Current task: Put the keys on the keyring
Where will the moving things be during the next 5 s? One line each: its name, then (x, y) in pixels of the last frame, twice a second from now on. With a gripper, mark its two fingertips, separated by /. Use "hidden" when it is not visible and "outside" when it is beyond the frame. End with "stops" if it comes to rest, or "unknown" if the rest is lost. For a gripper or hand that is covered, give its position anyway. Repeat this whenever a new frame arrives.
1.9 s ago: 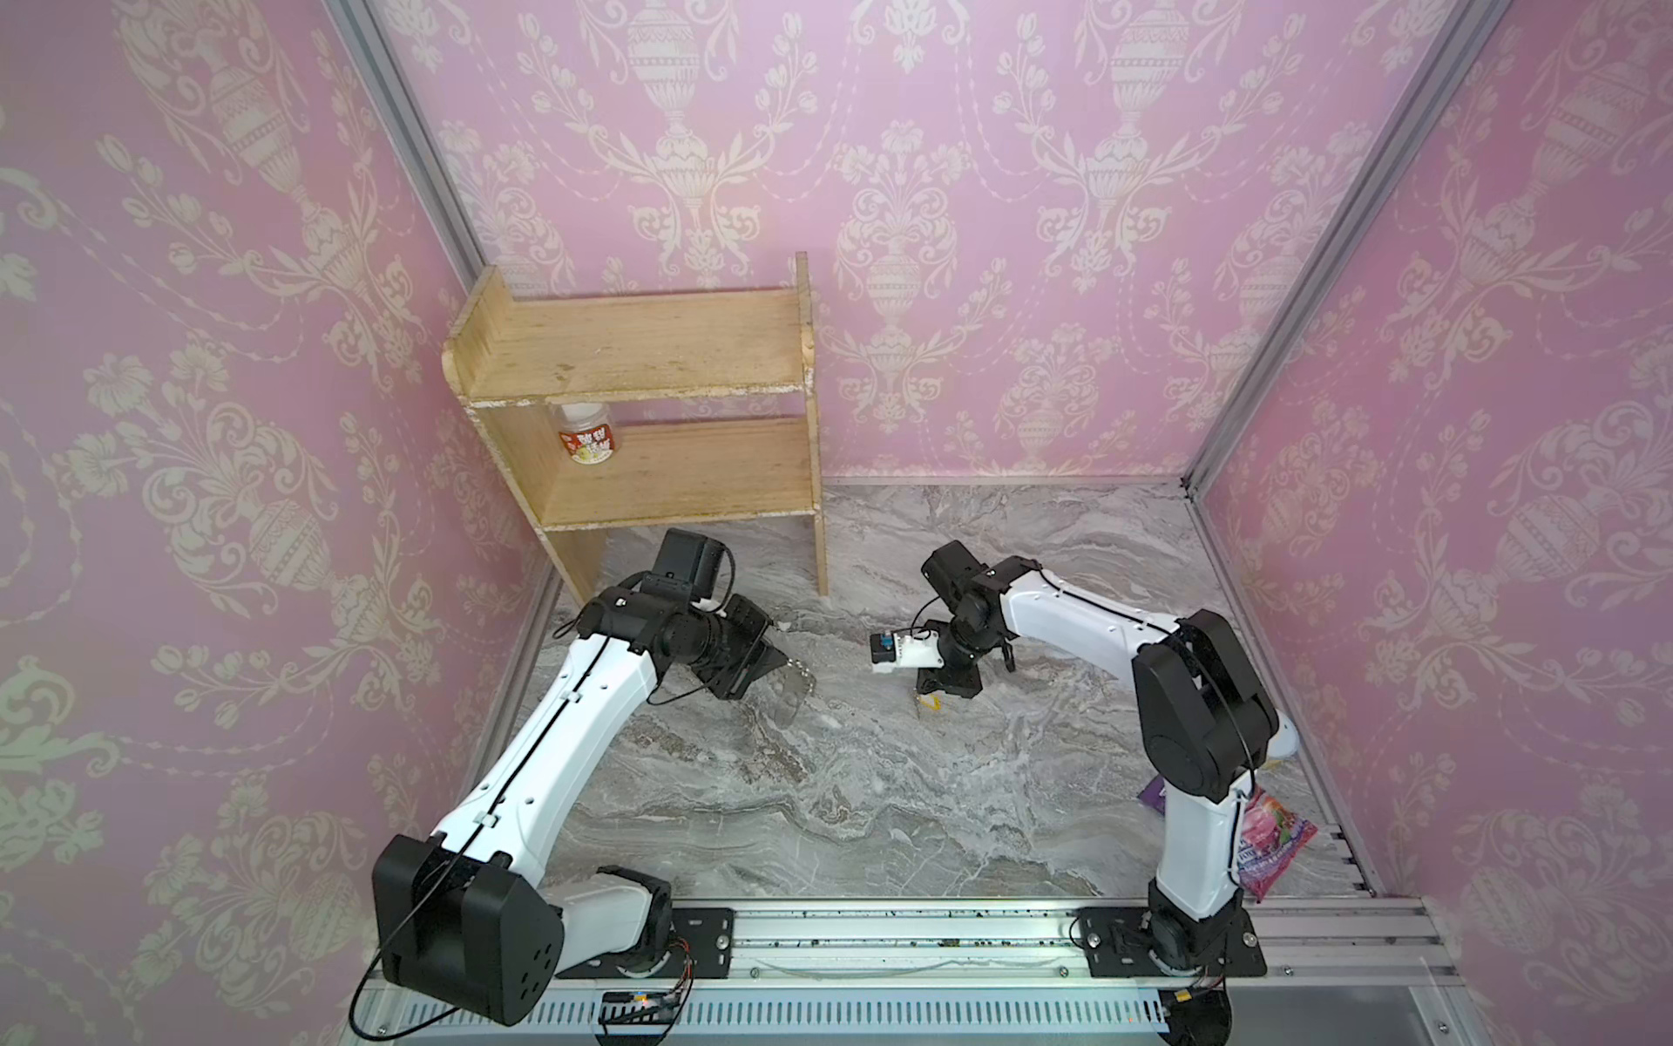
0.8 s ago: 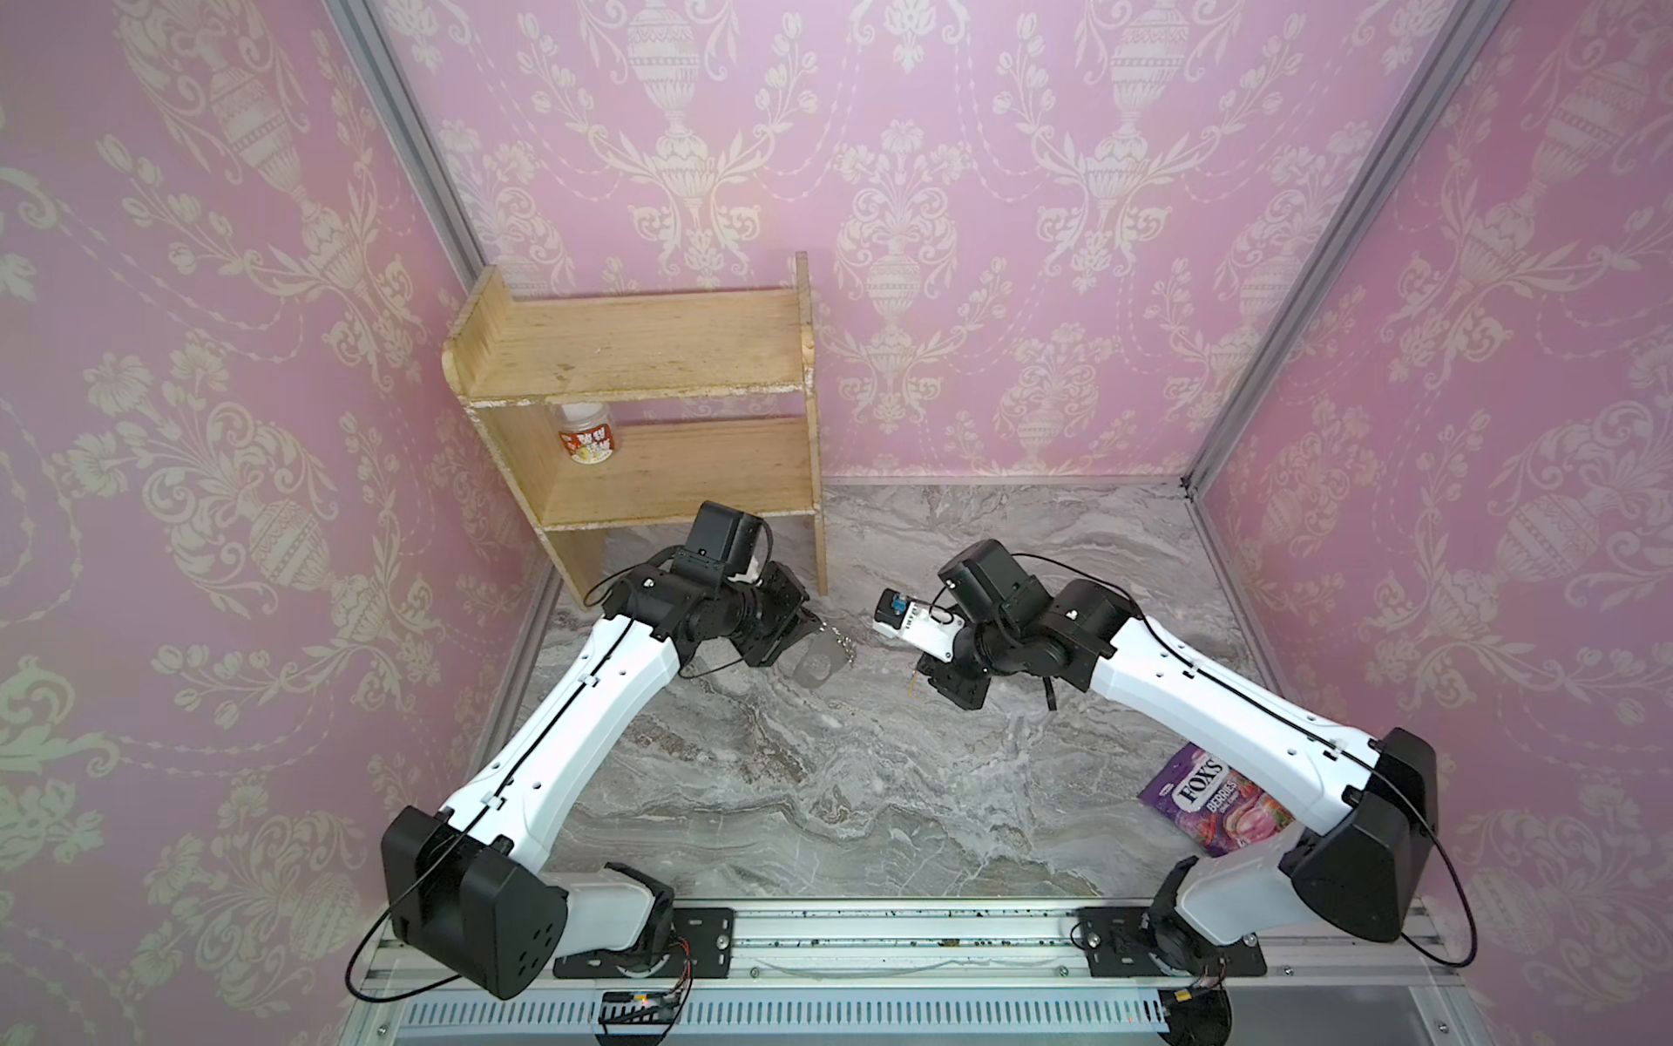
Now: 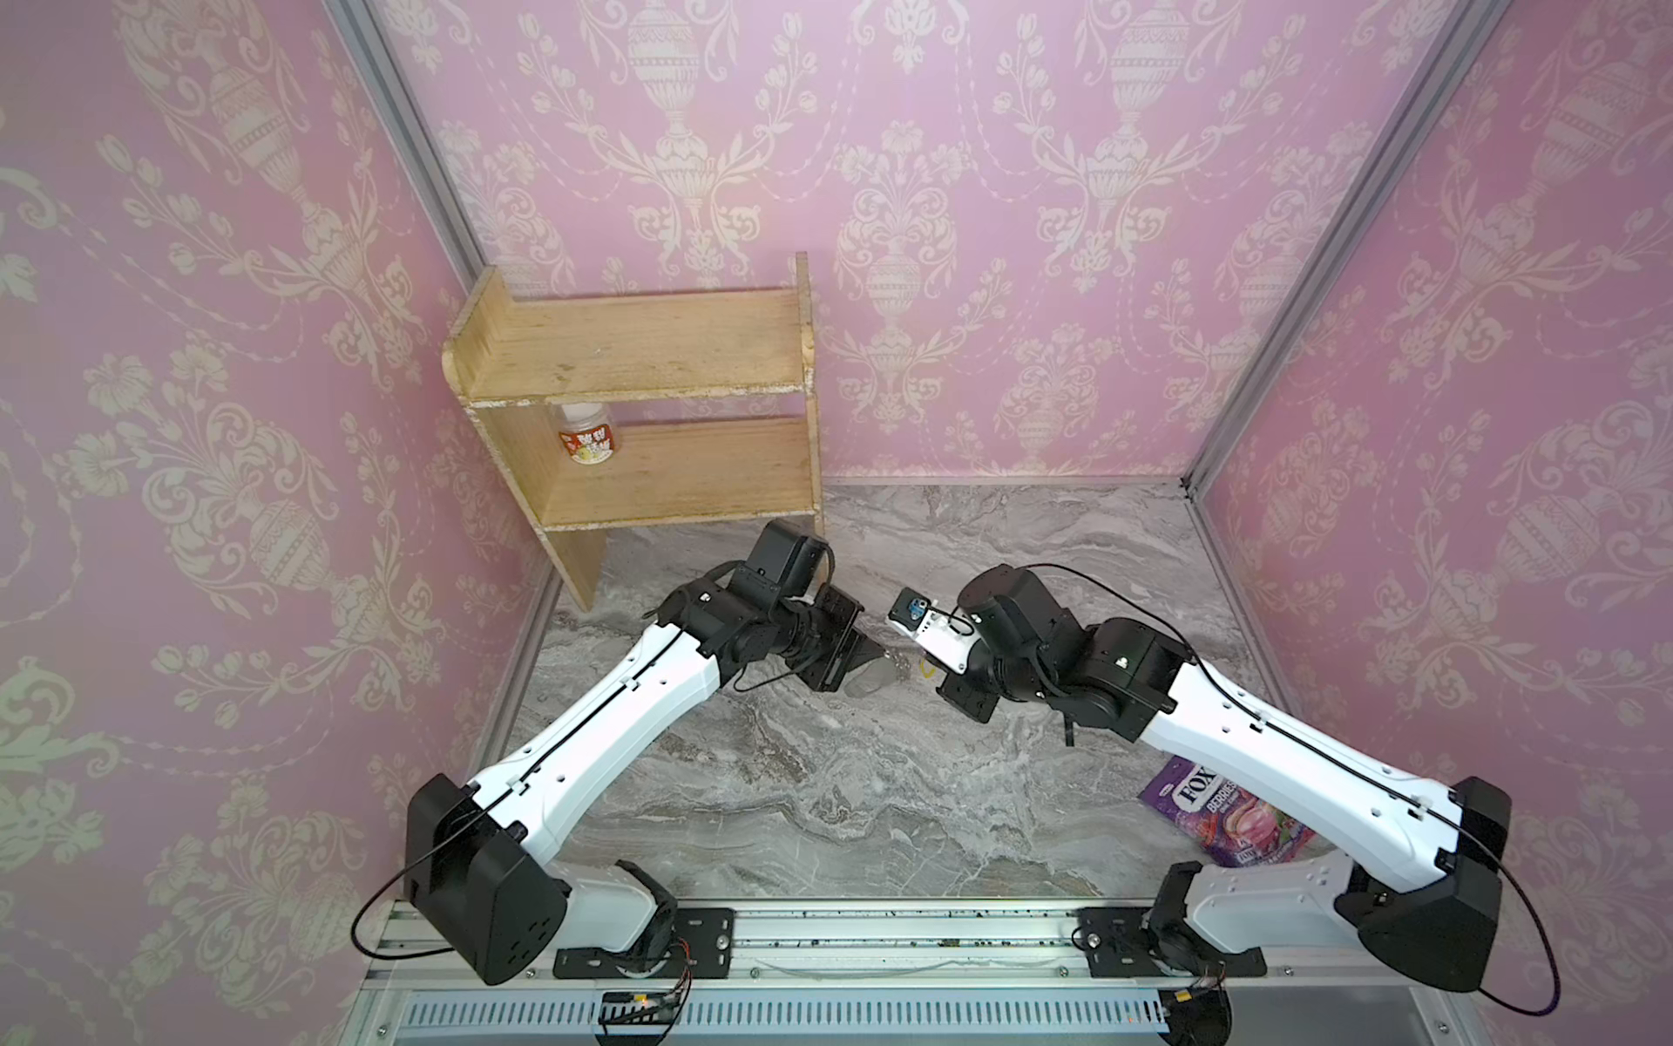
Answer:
metal keyring plate: (873, 669) (882, 680) (888, 695) stops

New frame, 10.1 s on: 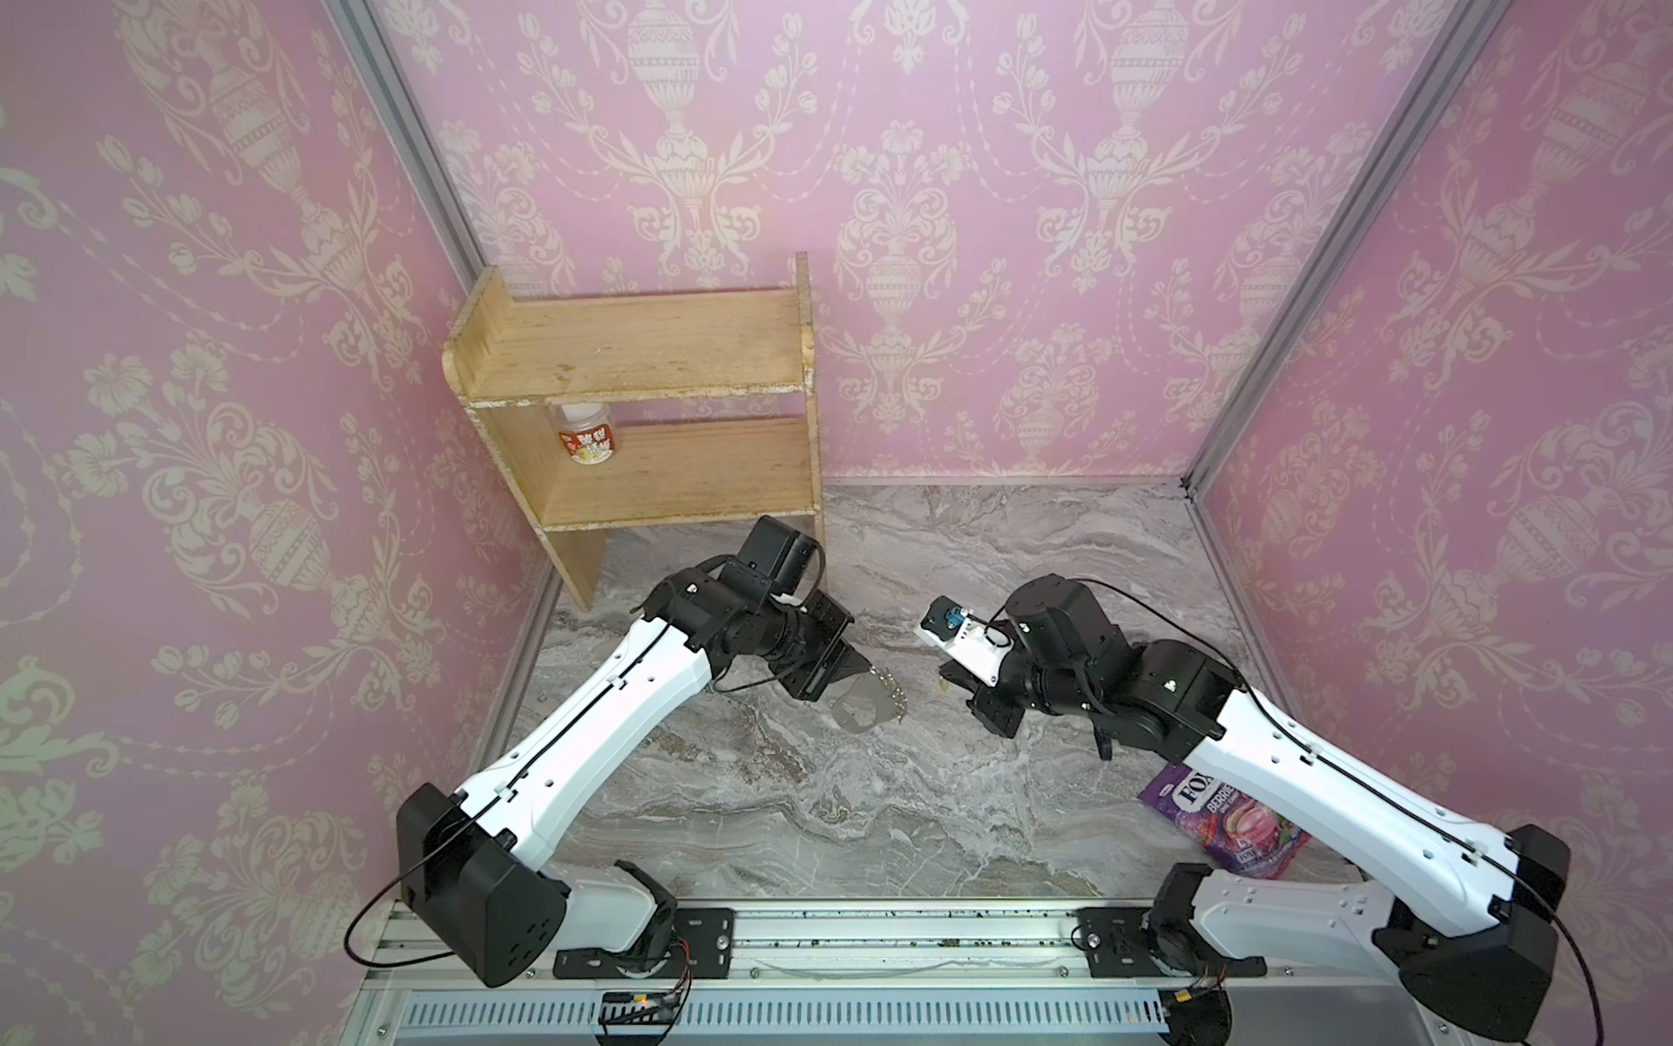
metal keyring plate: (865, 696) (850, 696) (869, 699) (880, 693) (883, 683) (886, 680) (886, 677) stops
yellow-headed key: (941, 685) (933, 722) (930, 713) (925, 704) (924, 701) (923, 700) (920, 695) (923, 680) hidden hidden hidden
robot's left gripper: (867, 665)/(867, 664) (855, 667)/(856, 666) (862, 665)/(863, 665) (886, 655)/(886, 655) (892, 656)/(893, 656) (897, 650)/(897, 649) (890, 646)/(891, 646) (895, 636)/(896, 636) stops
robot's right gripper: (943, 673)/(943, 672) (939, 707)/(939, 706) (936, 692)/(936, 692) (931, 691)/(931, 691) (931, 685)/(931, 685) (912, 687)/(912, 686) (920, 672)/(920, 672) (910, 653)/(911, 653) stops

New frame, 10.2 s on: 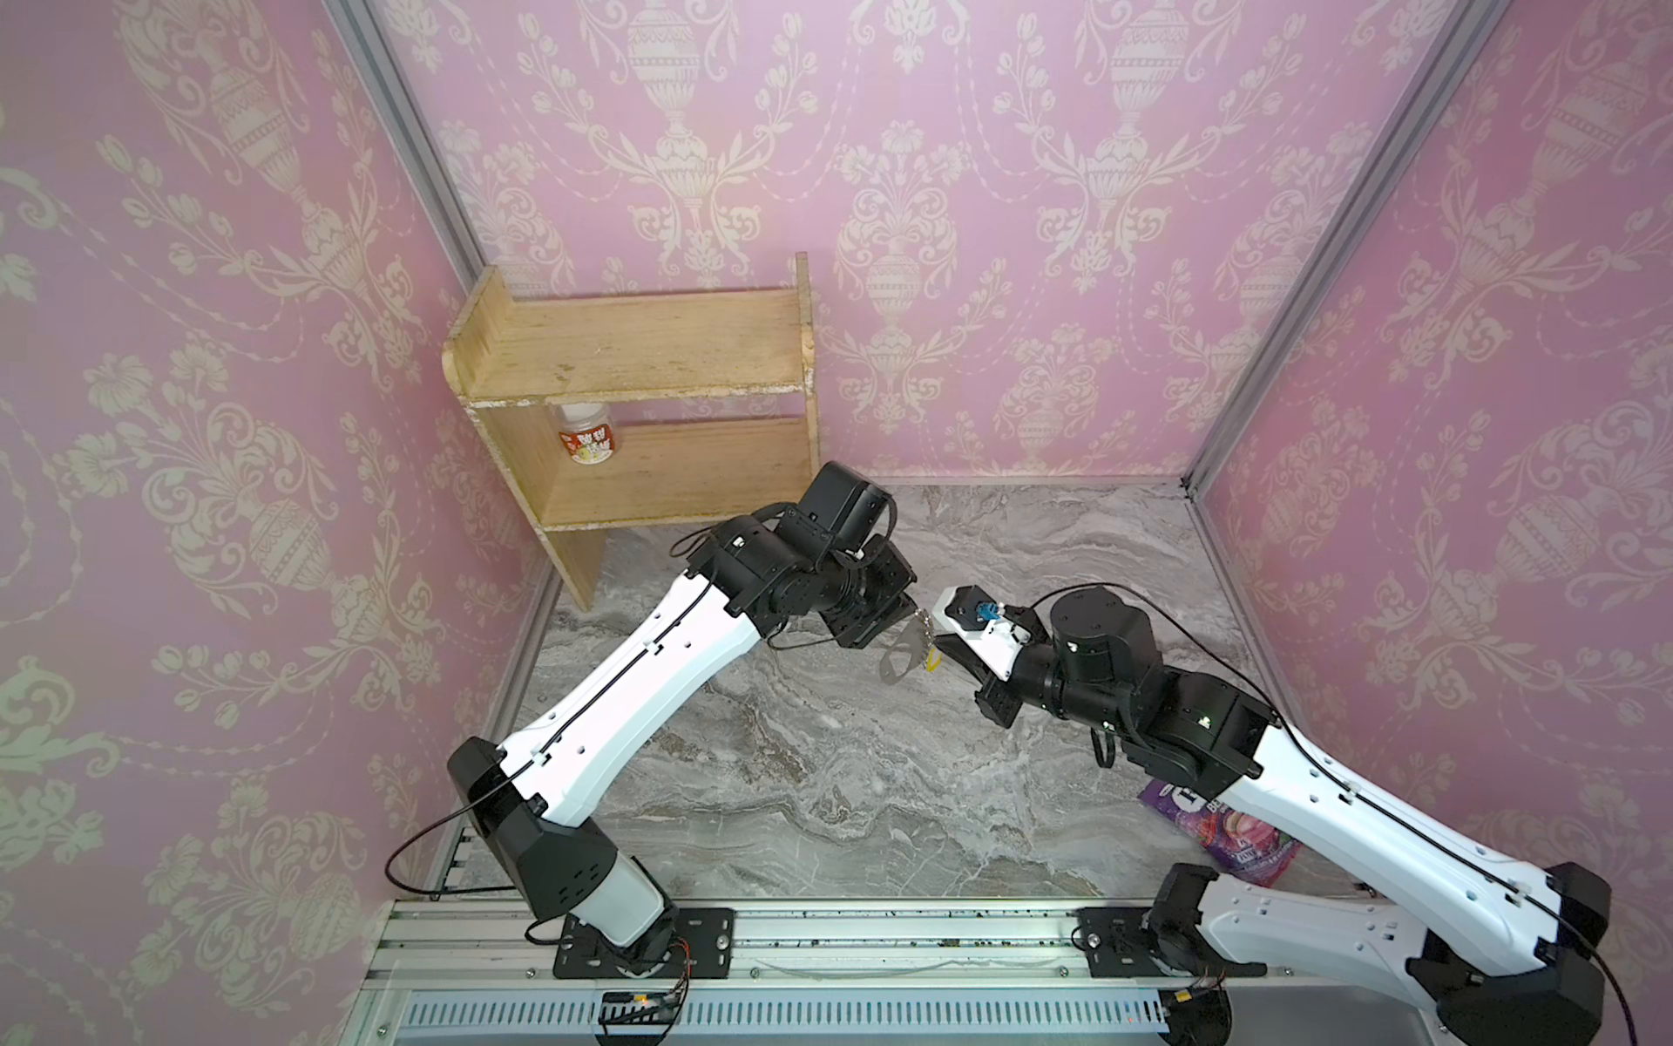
metal keyring plate: (904, 649) (904, 646) (907, 646) (909, 648) (911, 652) (914, 655) (910, 656) (904, 719) (863, 727) (867, 745) (870, 764)
yellow-headed key: (931, 656) (928, 651) (928, 643) (928, 641) (932, 642) (935, 650) (936, 664) (925, 688) (938, 727) (931, 748) (923, 769)
robot's left gripper: (912, 606)/(913, 605) (913, 605)/(914, 605) (916, 606)/(917, 605) (919, 607)/(920, 606) (919, 614)/(919, 614) (918, 610)/(919, 610) (920, 622)/(921, 621) (905, 683)/(906, 682) (875, 717)/(876, 716) (875, 747)/(875, 746) (891, 753)/(891, 752)
robot's right gripper: (938, 641)/(938, 641) (933, 636)/(933, 636) (932, 630)/(932, 630) (932, 624)/(932, 623) (936, 622)/(936, 622) (942, 630)/(942, 629) (946, 648)/(946, 648) (939, 670)/(939, 670) (940, 714)/(941, 714) (935, 744)/(935, 744) (925, 762)/(925, 762)

